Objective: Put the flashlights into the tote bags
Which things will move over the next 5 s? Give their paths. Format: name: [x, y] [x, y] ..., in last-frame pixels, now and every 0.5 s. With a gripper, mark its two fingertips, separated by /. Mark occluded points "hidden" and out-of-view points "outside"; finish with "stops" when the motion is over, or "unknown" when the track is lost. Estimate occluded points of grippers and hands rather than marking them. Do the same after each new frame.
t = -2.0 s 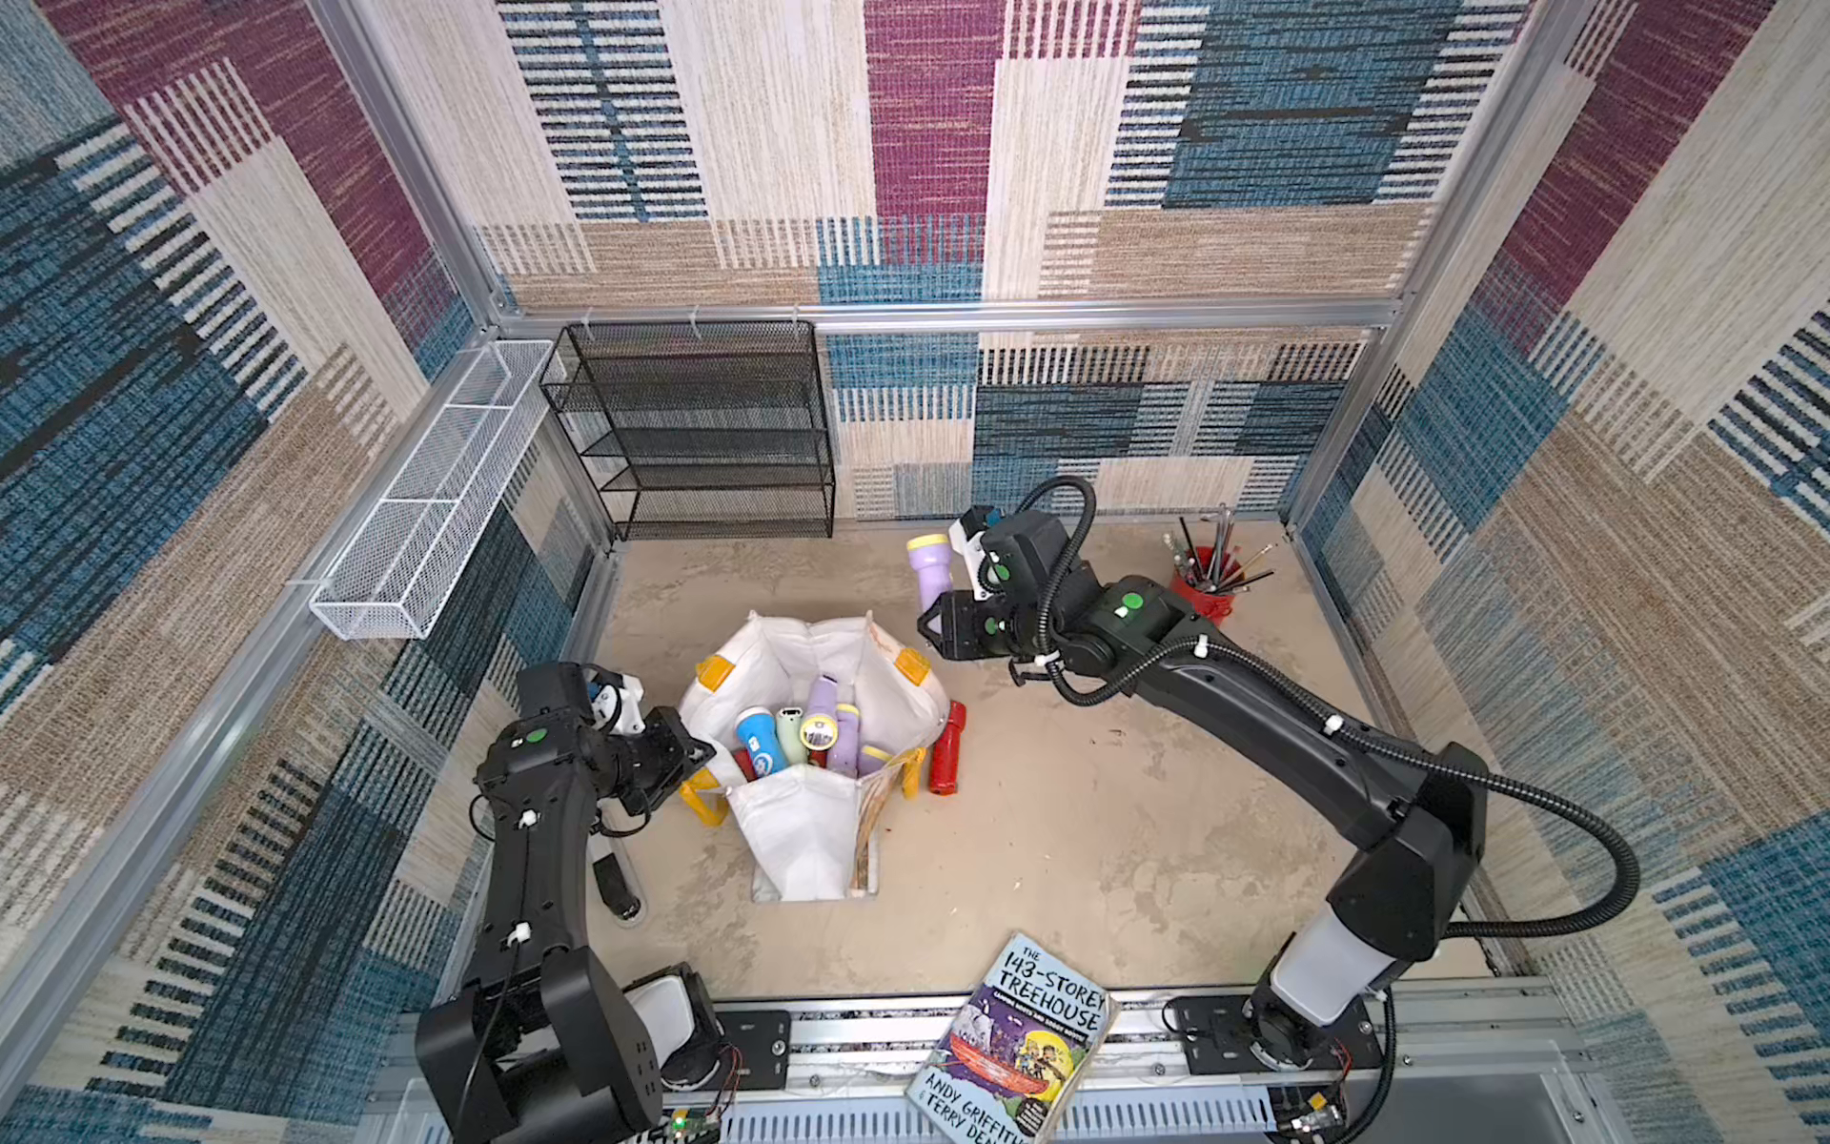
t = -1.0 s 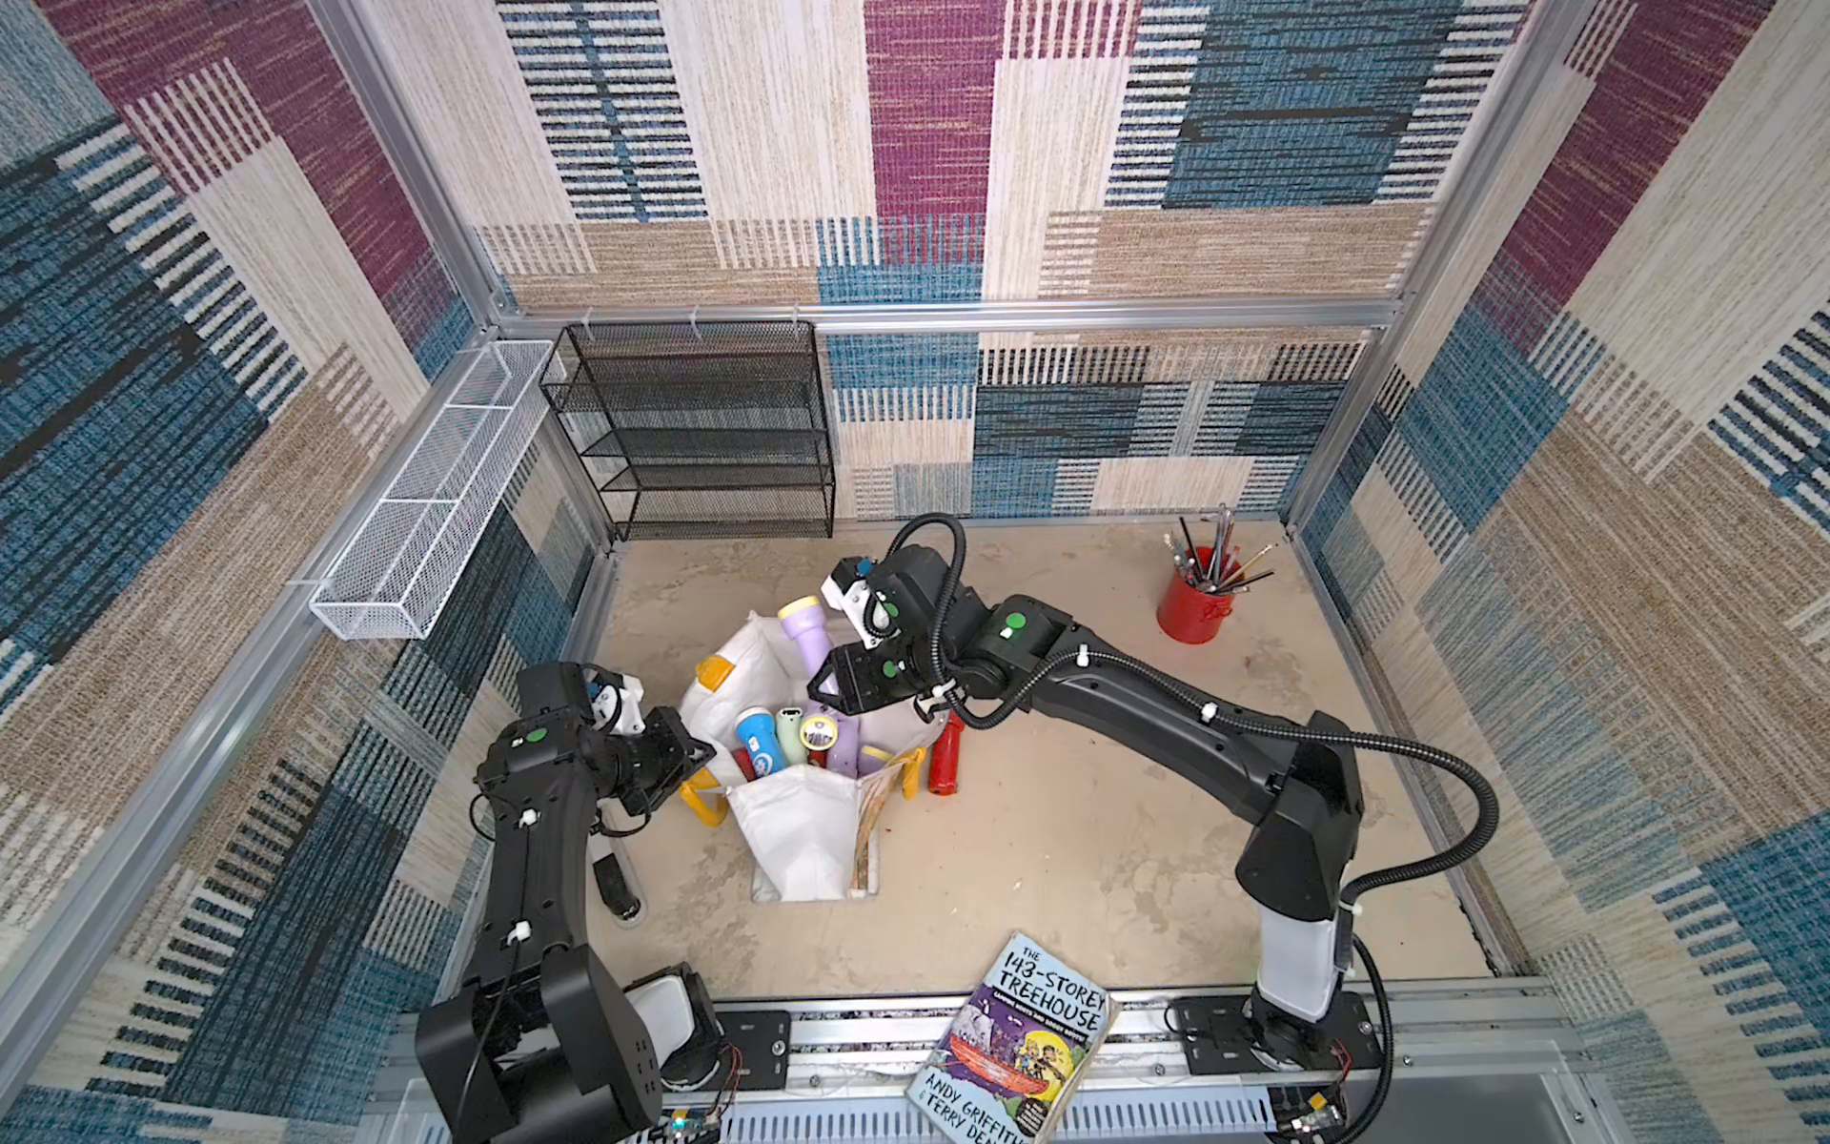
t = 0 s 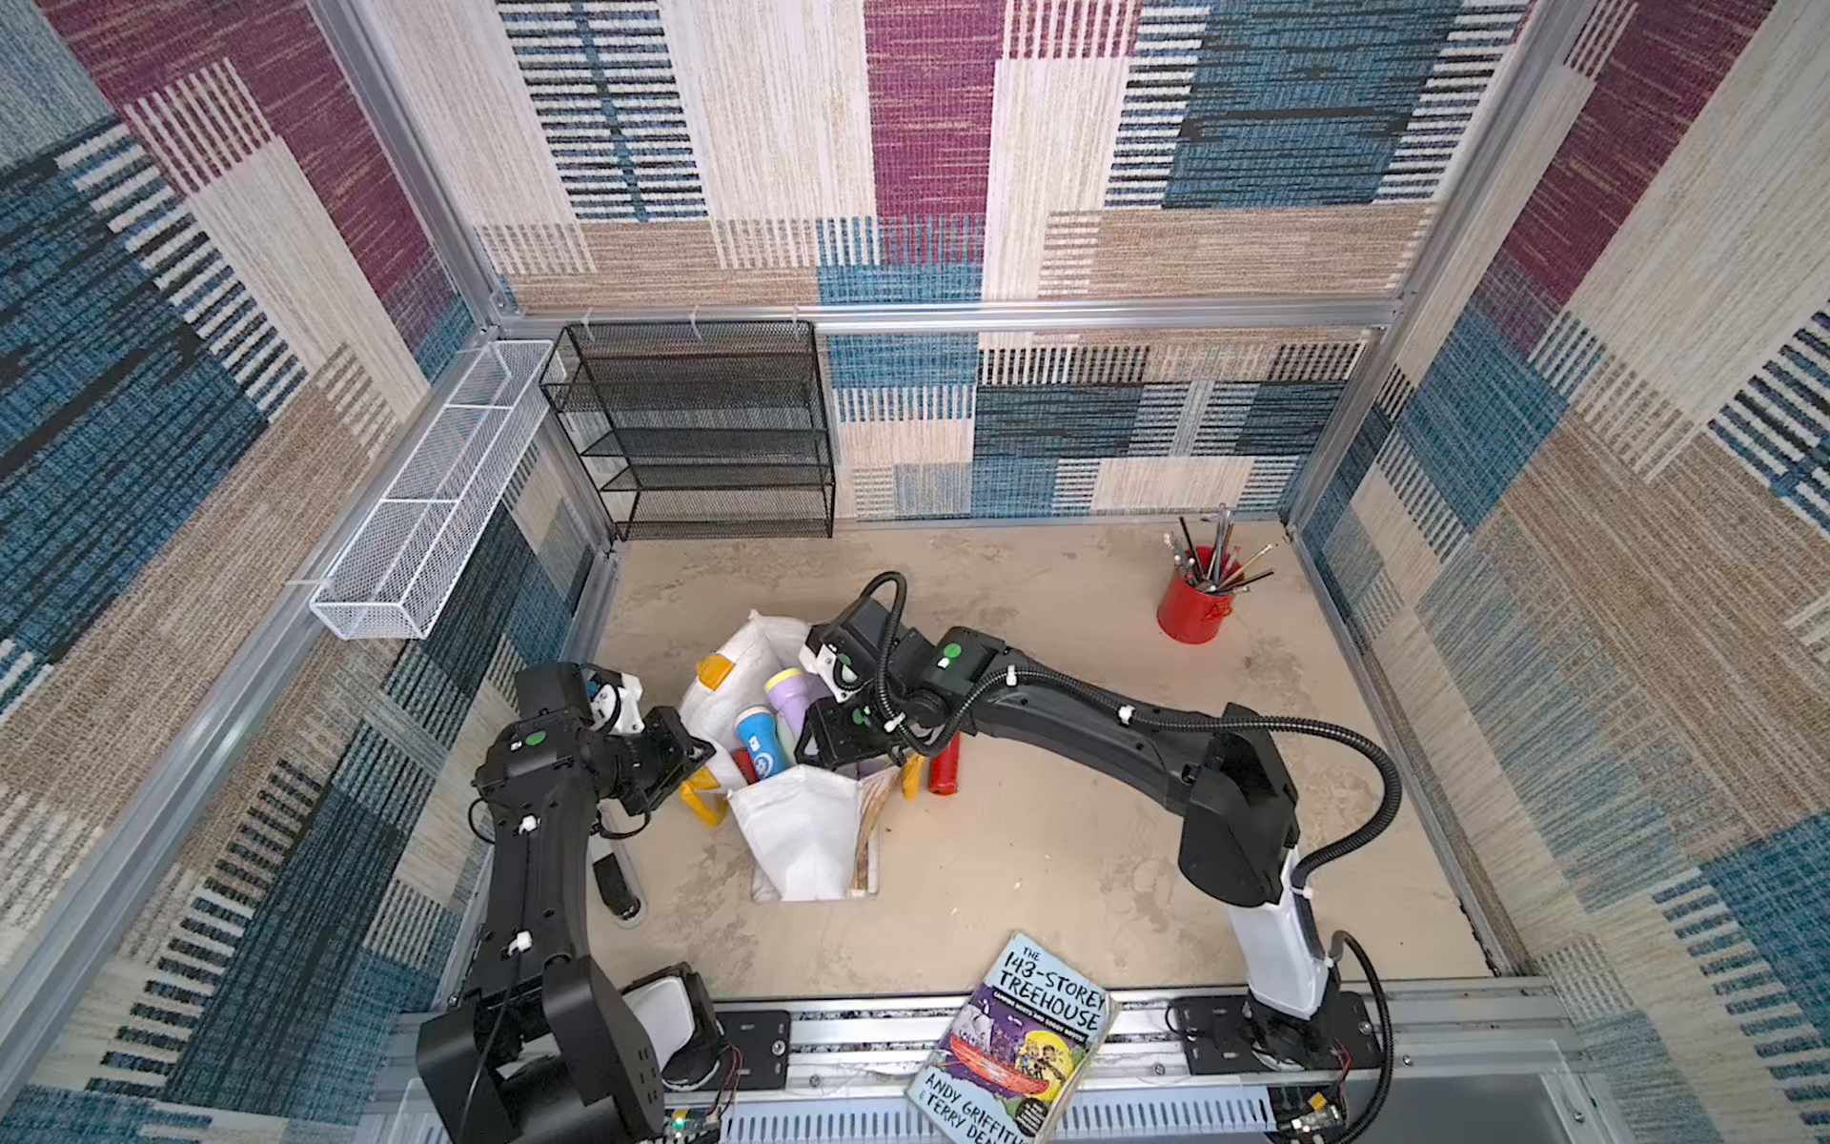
robot's right gripper: [797, 757]/[823, 750] [802, 772]/[829, 768] [794, 782]/[822, 778] [780, 780]/[826, 771] [762, 754]/[810, 740] [781, 700]/[831, 681] [889, 668]/[943, 658] [991, 661]/[1041, 673] [1003, 691]/[1050, 704] [990, 733]/[1031, 743] [946, 754]/[986, 762]

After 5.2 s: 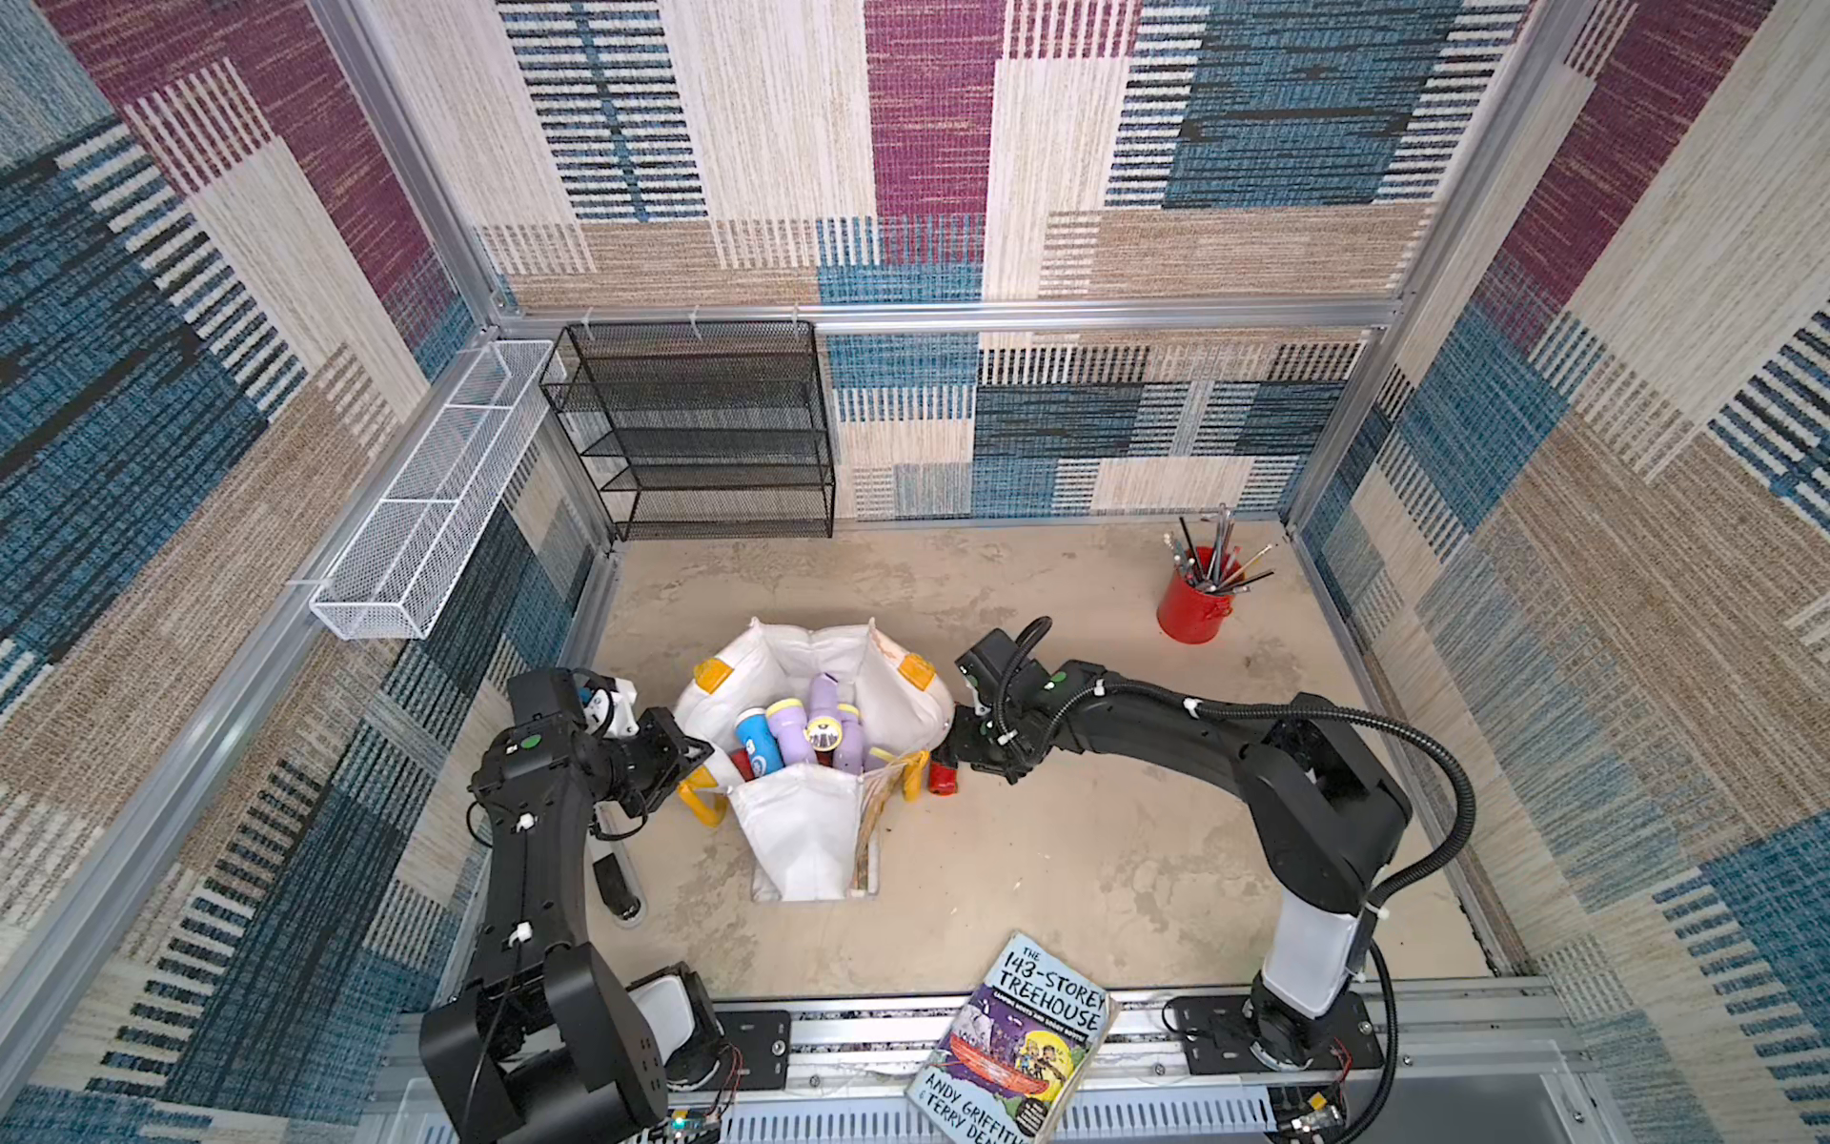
red flashlight: [946, 749] [949, 749] [955, 749] [956, 749] [965, 750] [995, 743] [1012, 655] [967, 613] [884, 631] [805, 689] [788, 723]
robot's right gripper: [934, 757]/[976, 764] [931, 772]/[974, 777] [933, 770]/[971, 772] [942, 775]/[973, 775] [947, 775]/[974, 775] [991, 771]/[1019, 770] [1007, 679]/[1036, 680] [950, 632]/[979, 631] [864, 665]/[891, 660] [790, 727]/[817, 717] [784, 758]/[809, 748]

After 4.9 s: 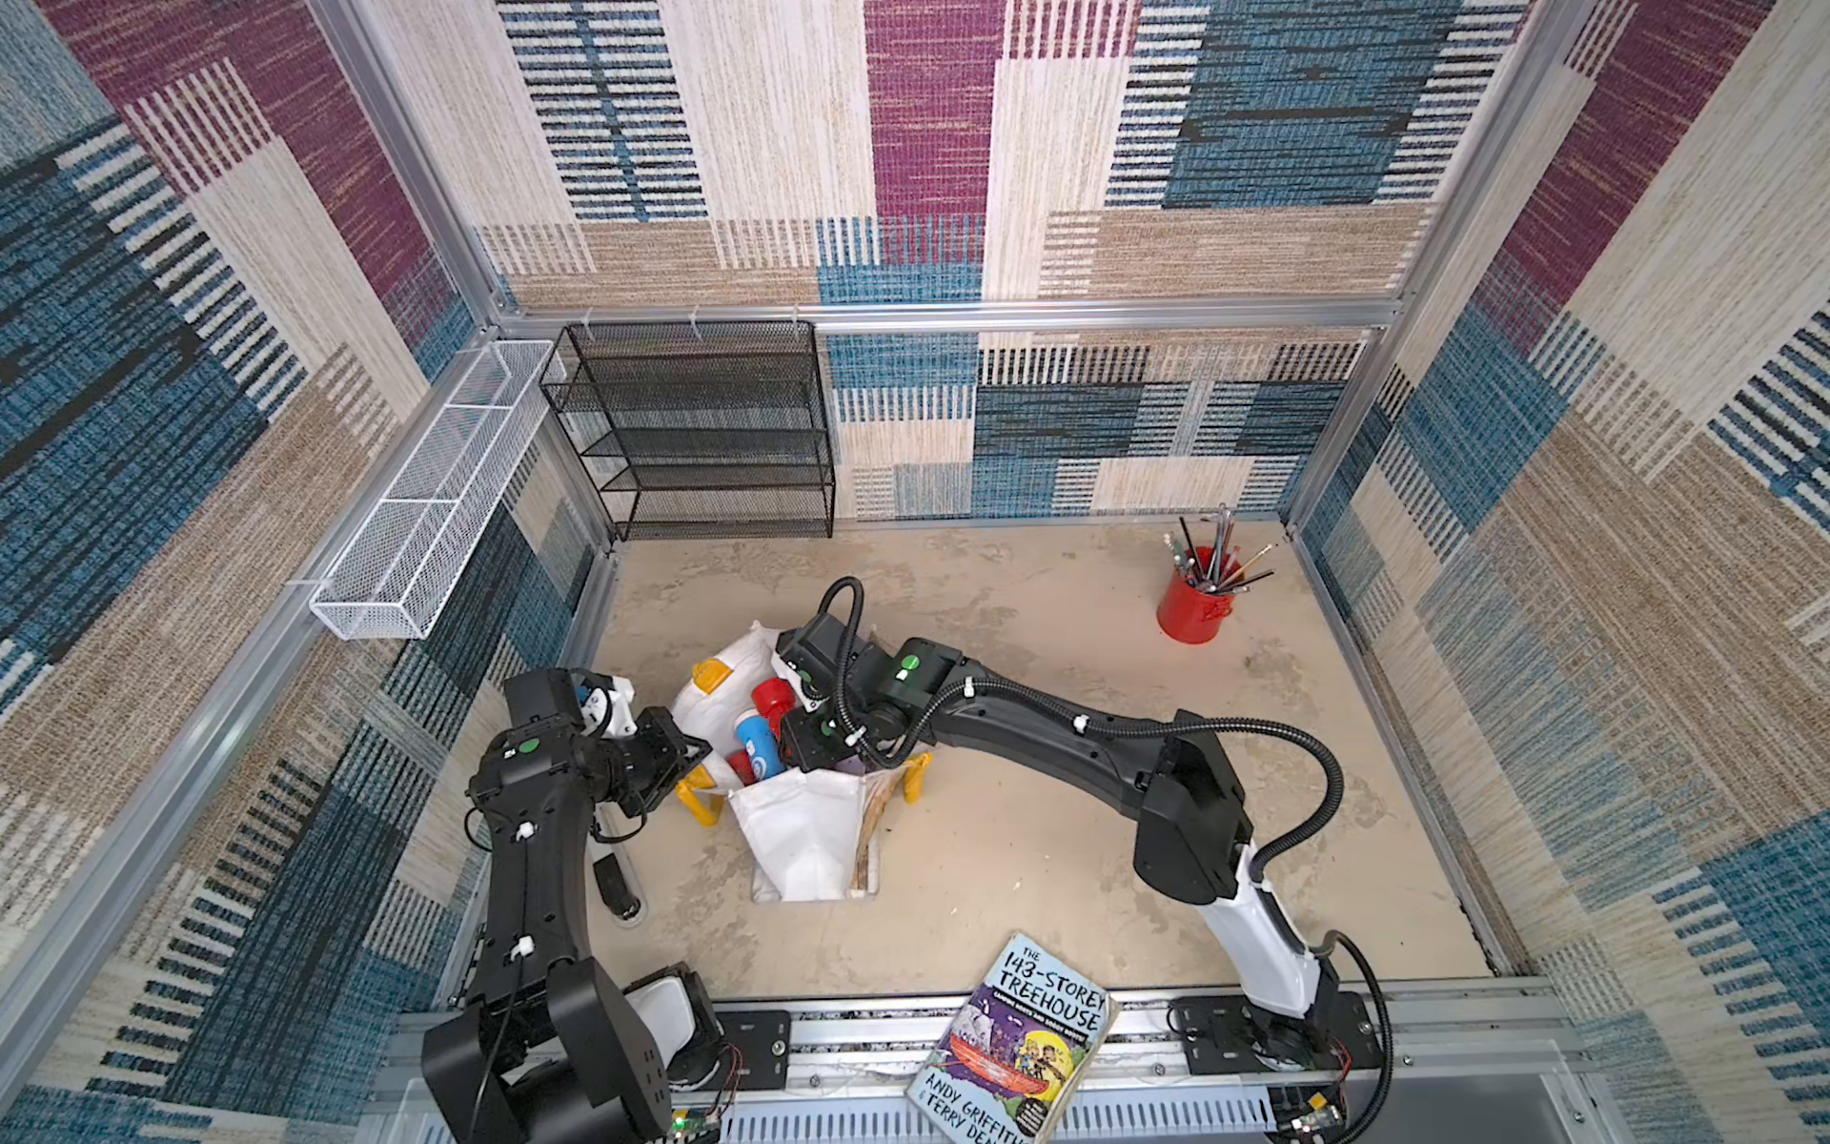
purple flashlight with yellow rim: hidden hidden hidden [821, 744] [821, 744] [841, 744] [889, 741] [964, 700] [987, 685] stops
red flashlight: [786, 721] [798, 738] [792, 744] [792, 743] [792, 741] [812, 735] [864, 732] [943, 696] [965, 681] stops
white tote bag with yellow handles: [809, 755] [806, 758] [806, 758] [806, 758] [806, 758] [809, 744] [861, 735] [936, 690] [960, 675] stops
blue flashlight: [761, 749] [755, 752] [755, 752] [755, 752] [755, 752] [778, 746] [829, 746] [909, 706] [933, 690] [924, 686] [918, 686]
lilac flashlight with yellow head: hidden hidden [821, 689] [821, 689] [821, 689] [829, 686] [869, 686] [940, 650] [962, 640] stops
robot's left gripper: [707, 749]/[708, 747] [705, 750]/[707, 748] [705, 750]/[707, 748] [706, 750]/[708, 748] [707, 750]/[709, 748] [730, 735]/[732, 733] [797, 728]/[799, 727] [891, 679]/[893, 677] [925, 659]/[928, 658] [888, 650]/[907, 642] [741, 631]/[763, 620]
robot's right gripper: [782, 757]/[808, 746] [791, 775]/[827, 761] [796, 732]/[846, 713] [931, 712]/[987, 696] [911, 715]/[947, 710] [888, 696]/[890, 695] [927, 676]/[929, 675] [1003, 639]/[1005, 639] [1012, 621]/[1014, 621] [996, 601]/[1039, 599] [1089, 568]/[1150, 572]

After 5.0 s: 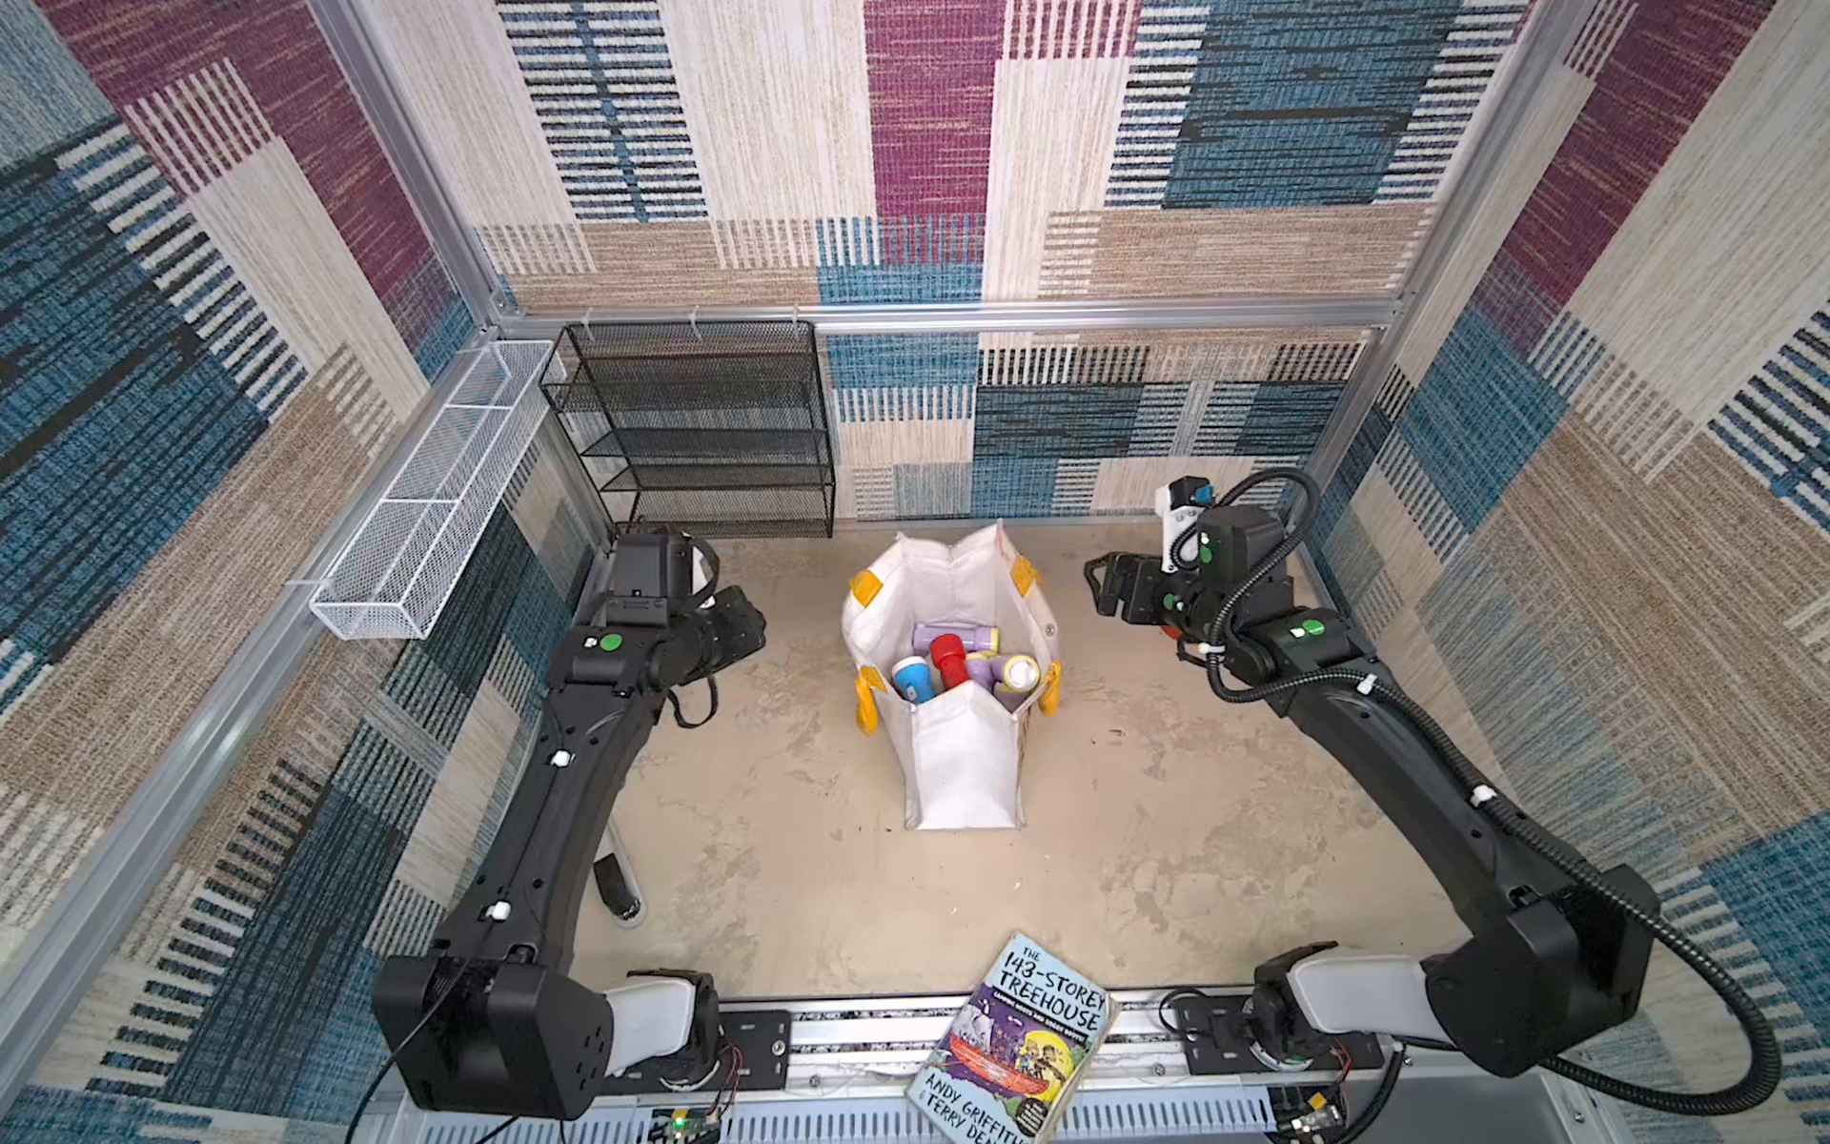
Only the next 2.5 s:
robot's left gripper: [741, 631]/[763, 620] [701, 673]/[726, 665] [689, 688]/[714, 682] [700, 699]/[726, 696] [679, 692]/[749, 683] [680, 691]/[751, 682]
robot's right gripper: [1089, 568]/[1150, 572] [1177, 634]/[1238, 653] [1232, 668]/[1298, 692] [1198, 671]/[1261, 676] [1169, 670]/[1232, 662] [1172, 669]/[1234, 662]

